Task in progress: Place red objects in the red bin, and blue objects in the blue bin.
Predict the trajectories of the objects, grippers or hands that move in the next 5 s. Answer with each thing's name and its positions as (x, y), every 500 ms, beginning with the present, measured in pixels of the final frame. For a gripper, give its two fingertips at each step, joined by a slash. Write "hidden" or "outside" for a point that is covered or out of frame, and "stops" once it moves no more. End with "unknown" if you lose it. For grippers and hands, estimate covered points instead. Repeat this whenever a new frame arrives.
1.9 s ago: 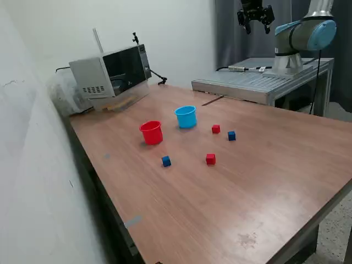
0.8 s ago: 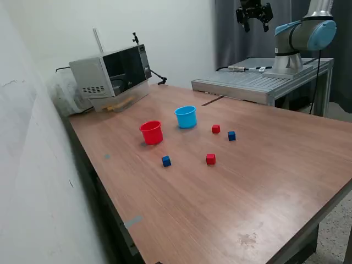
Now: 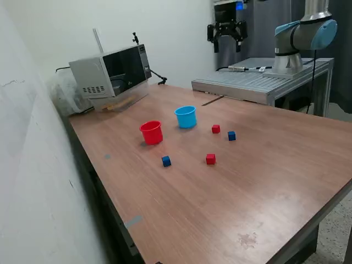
red cube: (216, 129) (216, 129) (216, 129) (216, 129) (216, 129) (216, 129) (214, 128) (203, 117) (181, 93) (161, 97) (144, 106)
gripper: (218, 53)/(238, 52) (213, 82)/(235, 79) (210, 103)/(231, 100) (212, 117)/(232, 116) (210, 124)/(230, 125) (205, 126)/(224, 128) (214, 131)/(214, 131) (208, 119)/(208, 119) (184, 94)/(184, 94) (155, 93)/(155, 93) (145, 111)/(145, 111)

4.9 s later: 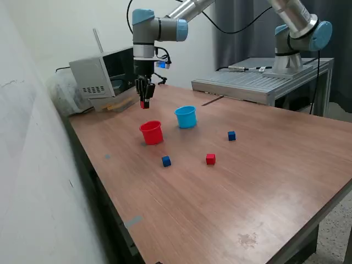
red cube: (144, 104) (144, 114) hidden hidden hidden hidden hidden hidden hidden hidden hidden
gripper: (145, 107)/(145, 107) (146, 120)/(146, 120) (145, 120)/(145, 120) (152, 95)/(162, 100) (183, 90)/(202, 92) (191, 113)/(216, 114) (196, 140)/(222, 140) (194, 151)/(219, 151) (195, 152)/(220, 152) (204, 155)/(214, 156) (214, 159)/(214, 159)

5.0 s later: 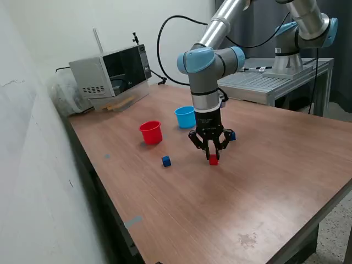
red cube: (213, 160) (200, 141) (159, 113) (147, 108) hidden hidden hidden hidden hidden hidden hidden
gripper: (214, 159)/(214, 159) (200, 140)/(200, 140) (159, 112)/(159, 112) (147, 107)/(147, 107) (147, 115)/(147, 115) (148, 116)/(148, 116) (148, 110)/(162, 115) (181, 97)/(193, 102) (212, 93)/(221, 100) (224, 80)/(236, 86) (238, 58)/(254, 64)

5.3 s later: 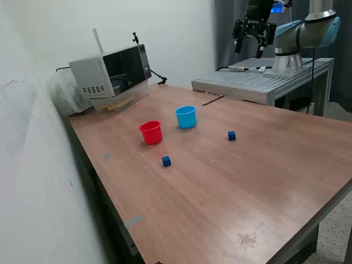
blue cube: (232, 136) (232, 136) (232, 136) (232, 136) (232, 136) (232, 136) (231, 136) (231, 135) (212, 115) (194, 99) (185, 97)
gripper: (239, 53)/(258, 58) (235, 63)/(253, 69) (223, 99)/(232, 109) (226, 121)/(231, 131) (234, 124)/(240, 135) (234, 128)/(241, 139) (228, 127)/(234, 138) (231, 135)/(231, 135) (212, 115)/(212, 115) (192, 98)/(192, 98) (184, 96)/(184, 96)

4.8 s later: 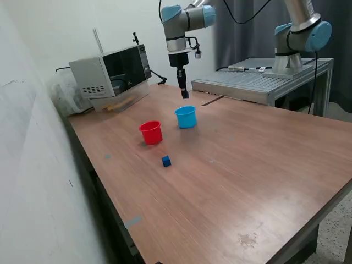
gripper: (185, 95)/(185, 95) (185, 101)/(185, 101) (181, 93)/(181, 101) (180, 89)/(186, 97) (177, 91)/(191, 97) (166, 109)/(175, 117) (168, 139)/(175, 151) (167, 151)/(173, 163) (163, 151)/(168, 163) (164, 152)/(168, 164) (166, 158)/(168, 163)

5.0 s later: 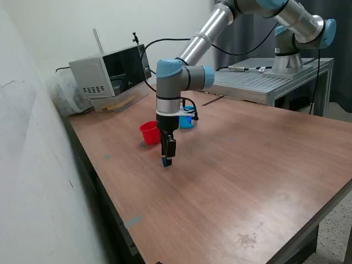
blue cube: (166, 161) (166, 162) (181, 131) (193, 106) (190, 103) (186, 100) (184, 100) (184, 101) hidden hidden hidden
gripper: (166, 158)/(168, 163) (167, 162)/(167, 162) (167, 131)/(167, 131) (201, 104)/(201, 104) (193, 97)/(193, 97) (187, 100)/(187, 100) (185, 101)/(185, 101) (185, 102)/(185, 102) (183, 95)/(188, 102) (220, 66)/(233, 71) (251, 47)/(268, 50)

